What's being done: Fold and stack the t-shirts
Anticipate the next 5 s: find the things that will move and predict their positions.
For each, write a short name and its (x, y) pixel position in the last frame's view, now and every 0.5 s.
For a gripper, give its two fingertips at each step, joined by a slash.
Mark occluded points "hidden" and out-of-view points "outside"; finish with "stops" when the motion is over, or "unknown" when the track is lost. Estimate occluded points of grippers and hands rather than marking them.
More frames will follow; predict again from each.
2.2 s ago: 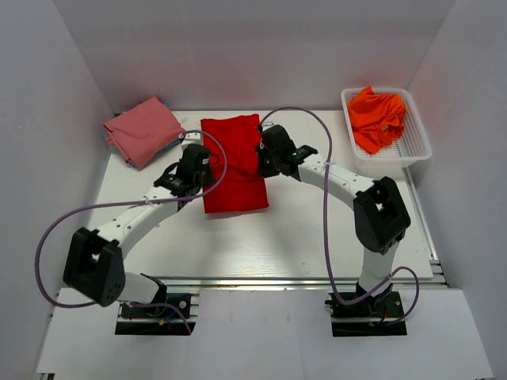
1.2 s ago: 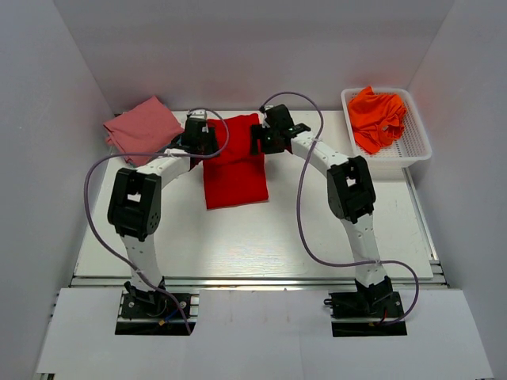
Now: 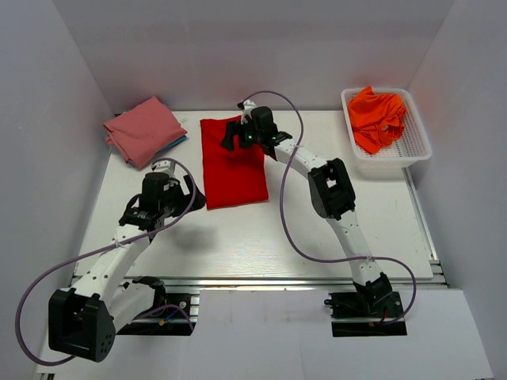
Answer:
red t-shirt: (234, 161) (234, 161) (234, 161) (235, 164) (239, 175) (243, 187) (243, 184) stops
robot's left gripper: (183, 205)/(205, 199) (192, 209)/(211, 204) (208, 206)/(212, 205) (215, 202)/(215, 202) (216, 206)/(216, 206) (213, 203)/(213, 203) (207, 175)/(207, 175) (208, 164)/(208, 164) (195, 166)/(213, 158) (194, 165)/(214, 157) (214, 161)/(230, 156)
robot's right gripper: (221, 144)/(237, 139) (255, 167)/(274, 165) (261, 198)/(273, 198) (263, 200)/(263, 200) (275, 209)/(275, 209) (281, 194)/(281, 194) (272, 162)/(272, 162) (267, 148)/(267, 148) (255, 154)/(271, 153) (252, 156)/(267, 154) (240, 159)/(254, 160)

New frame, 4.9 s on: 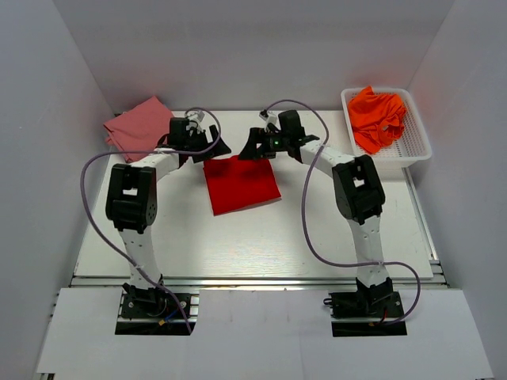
red t-shirt: (242, 183) (251, 176) (253, 173) (253, 173) (256, 171) (241, 150) (195, 112) (163, 110) (157, 116) (151, 127) (151, 127)
robot's left gripper: (213, 156)/(230, 151) (218, 157)/(232, 154) (210, 146)/(227, 142) (212, 176)/(229, 172) (233, 171)/(233, 171) (226, 146)/(226, 146) (188, 94)/(188, 94) (152, 88)/(152, 88) (137, 109)/(137, 109) (125, 132)/(125, 132) (103, 138)/(125, 128)
robot's right gripper: (239, 158)/(251, 157) (254, 150)/(266, 155) (259, 138)/(273, 136) (277, 158)/(293, 157) (284, 167)/(302, 166) (295, 173)/(315, 172) (296, 171)/(317, 171) (292, 167)/(312, 166) (286, 164)/(305, 164) (283, 164)/(301, 164) (281, 164)/(299, 164)

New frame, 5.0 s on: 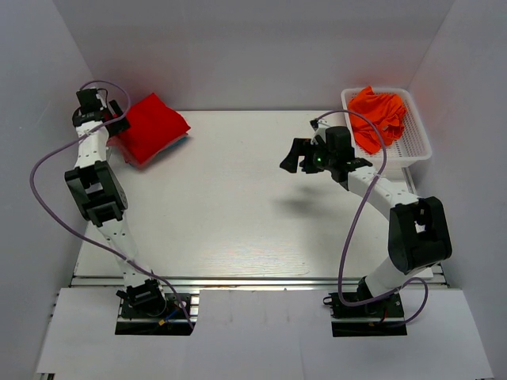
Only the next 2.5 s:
robot's left gripper: (104, 138)/(125, 128) (120, 105)/(140, 98) (132, 131)/(147, 123) (124, 119)/(141, 110) (151, 98)/(174, 95) (207, 183)/(229, 186)
robot's right gripper: (281, 164)/(299, 164) (280, 165)/(298, 164) (282, 167)/(300, 167) (285, 168)/(303, 167) (291, 179)/(310, 178) (296, 200)/(315, 199)

